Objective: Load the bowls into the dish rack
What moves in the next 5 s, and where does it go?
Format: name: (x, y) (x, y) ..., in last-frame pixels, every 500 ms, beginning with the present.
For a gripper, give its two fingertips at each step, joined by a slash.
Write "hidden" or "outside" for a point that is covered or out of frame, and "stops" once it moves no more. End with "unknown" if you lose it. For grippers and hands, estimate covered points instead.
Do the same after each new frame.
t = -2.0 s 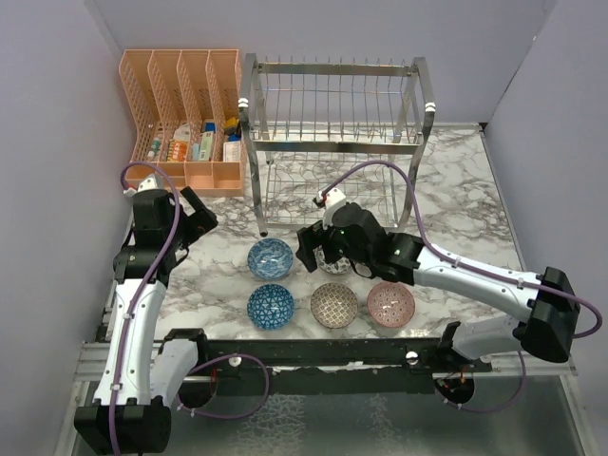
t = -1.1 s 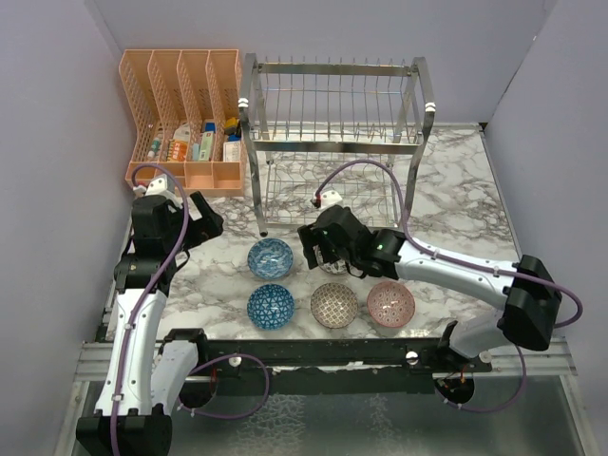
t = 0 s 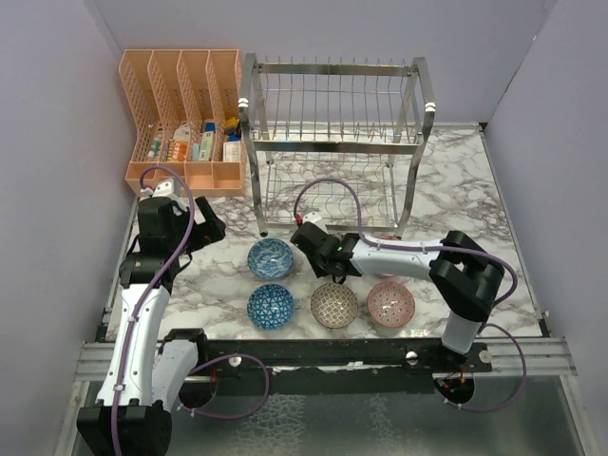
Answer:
pink bowl with black-and-white floral interior: hidden hidden (307, 255) (293, 259) (283, 260) (285, 248) (288, 218) (289, 189) (283, 171) (283, 163) (282, 164)
robot's left gripper: (192, 235)/(224, 224) (192, 234)/(224, 223) (192, 234)/(224, 222) (190, 219)/(223, 208) (187, 208)/(221, 198) stops
robot's right gripper: (319, 266)/(326, 262) (315, 261)/(318, 259) (290, 257)/(293, 255) (274, 272)/(275, 270) (267, 267)/(268, 266) (270, 252)/(272, 252) (276, 217)/(278, 217) (281, 185)/(282, 186) (275, 160)/(276, 161) (278, 152)/(279, 153) (278, 152)/(280, 155)

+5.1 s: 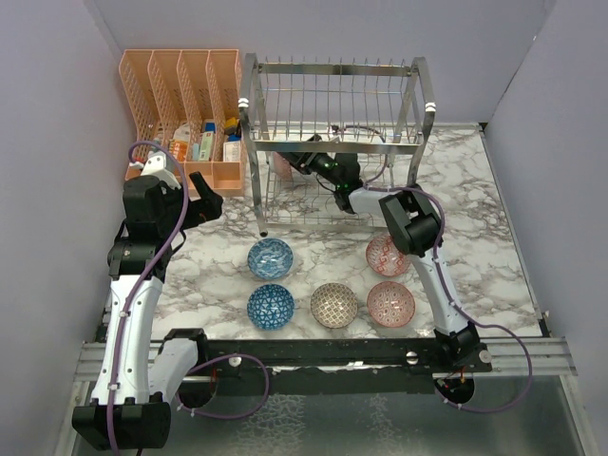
brown lattice-patterned bowl: (333, 305) (333, 305) (333, 305) (333, 305) (333, 305) (333, 305) (333, 305) hidden (341, 303) hidden (307, 268)
robot's left gripper: (187, 207)/(221, 197) (187, 207)/(221, 198) (189, 210)/(222, 201) (190, 214)/(223, 204) (191, 218)/(224, 209) (192, 222)/(224, 212) (191, 223)/(224, 212) (192, 226)/(224, 216) (193, 230)/(225, 220) (193, 229)/(225, 219) (189, 217)/(222, 207)
robot's right gripper: (278, 151)/(281, 156) (281, 154)/(287, 161) (292, 169)/(299, 175) (278, 210)/(284, 211) (299, 262)/(308, 257) (309, 317)/(324, 305) (317, 328)/(335, 312) (322, 326)/(333, 316) (328, 318)/(330, 316) (311, 305)/(313, 303) (294, 275)/(295, 274)

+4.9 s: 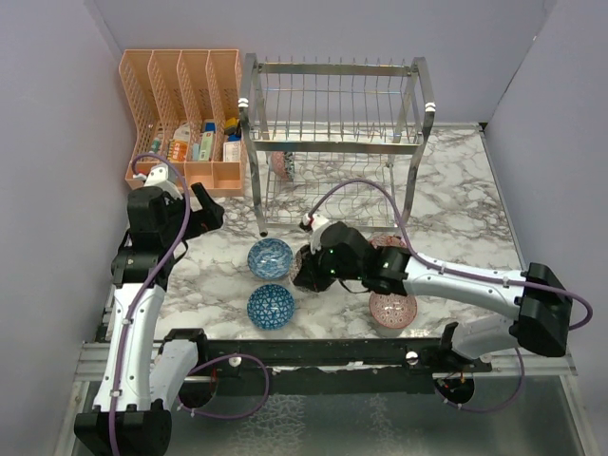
brown lattice-patterned bowl: (310, 268) (296, 266) (297, 233) (286, 194) (285, 164) (291, 159) (299, 159) (303, 154) (301, 160) (299, 162) (295, 164)
robot's right gripper: (296, 281)/(297, 279) (288, 270)/(289, 269) (295, 234)/(295, 234) (286, 193)/(286, 193) (285, 164)/(286, 165) (296, 151)/(297, 152) (305, 151)/(305, 152) (307, 146)/(307, 146) (303, 149)/(303, 150) (304, 151)/(304, 154) (308, 152)/(307, 157)

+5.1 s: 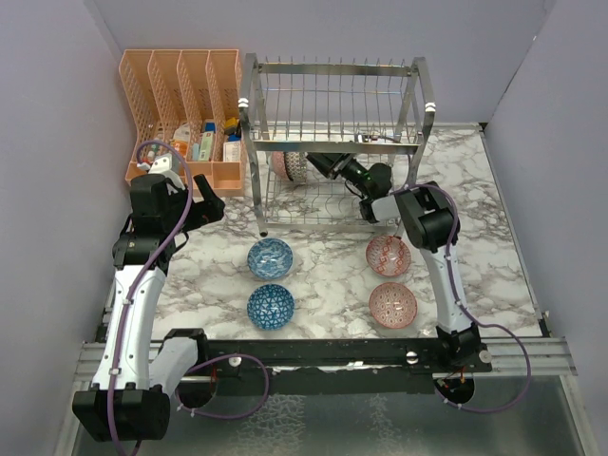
white dotted bowl with pink interior: (392, 305) (392, 305) (392, 305) (392, 305) (392, 305) (392, 305) (392, 305) (393, 306) (398, 307) (401, 309) (372, 304)
robot's left gripper: (189, 212)/(223, 202) (191, 215)/(224, 205) (191, 215)/(223, 205) (189, 215)/(223, 206) (191, 222)/(224, 212) (193, 227)/(226, 217) (195, 229)/(226, 219) stops
robot's right gripper: (309, 152)/(307, 156) (306, 175)/(304, 180) (289, 241)/(287, 244) (300, 277)/(303, 274) (347, 294)/(363, 291) (369, 309)/(388, 307) (362, 320)/(382, 317) (370, 317)/(384, 314) (375, 315)/(383, 313) (379, 313)/(382, 312) (347, 312)/(349, 311)

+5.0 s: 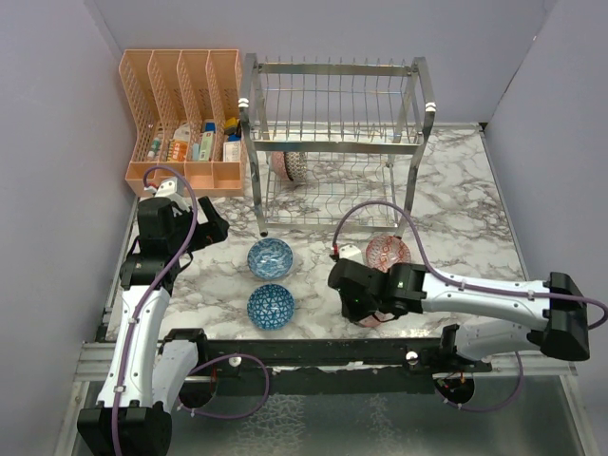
white dotted bowl with pink interior: (371, 304) (321, 298) (307, 283) (301, 260) (295, 221) (291, 189) (297, 171) (305, 155) (316, 149) stops
robot's right gripper: (345, 312)/(347, 311) (306, 306)/(308, 305) (299, 286)/(300, 286) (300, 259)/(300, 259) (296, 220)/(296, 220) (295, 186)/(295, 186) (305, 162)/(305, 162) (310, 150)/(310, 150) (314, 146)/(314, 146) (315, 144)/(315, 144) (319, 144)/(319, 144)

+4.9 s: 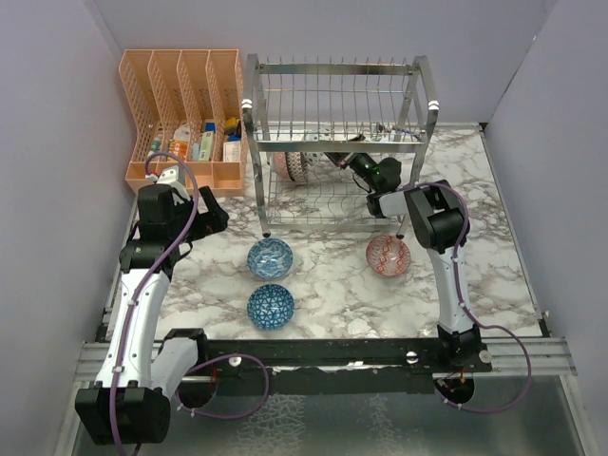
white dotted bowl with pink interior: (319, 149) (319, 156) (318, 159) (312, 165) (312, 166) (313, 167) (316, 169) stops
robot's right gripper: (318, 143)/(318, 144) (321, 150)/(321, 151) (320, 151)/(320, 152) (319, 151)/(320, 153) (320, 152)/(319, 155) (319, 161)/(316, 164) (311, 192)/(309, 196) (300, 214)/(298, 217) (295, 252)/(295, 253) (319, 281)/(329, 279) (347, 274)/(366, 270)

